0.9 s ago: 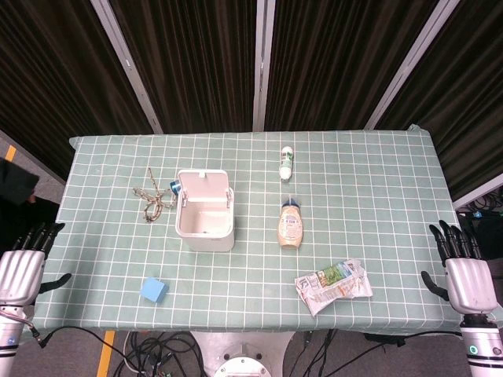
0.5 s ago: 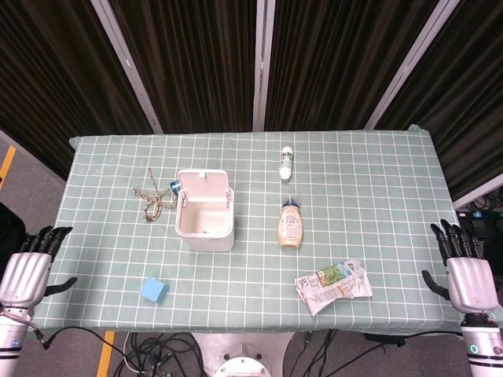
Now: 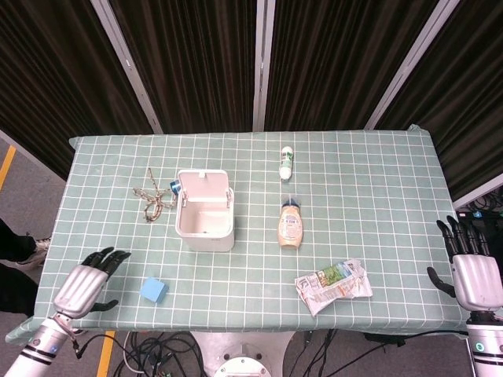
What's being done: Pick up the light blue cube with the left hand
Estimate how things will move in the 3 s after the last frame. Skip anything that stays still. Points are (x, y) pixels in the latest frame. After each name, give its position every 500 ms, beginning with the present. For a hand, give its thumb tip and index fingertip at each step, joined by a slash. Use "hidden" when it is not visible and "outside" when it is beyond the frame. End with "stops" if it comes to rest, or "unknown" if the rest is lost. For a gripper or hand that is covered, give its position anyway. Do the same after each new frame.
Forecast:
light blue cube: (154, 290) (154, 290) (154, 290) (154, 290) (130, 241) (176, 224) (204, 214)
left robot hand: (117, 302)/(130, 254) (138, 307)/(158, 265) (150, 305)/(167, 276) (152, 300)/(162, 278) (130, 254)/(135, 229) (173, 239)/(183, 202) (199, 230)/(212, 185)

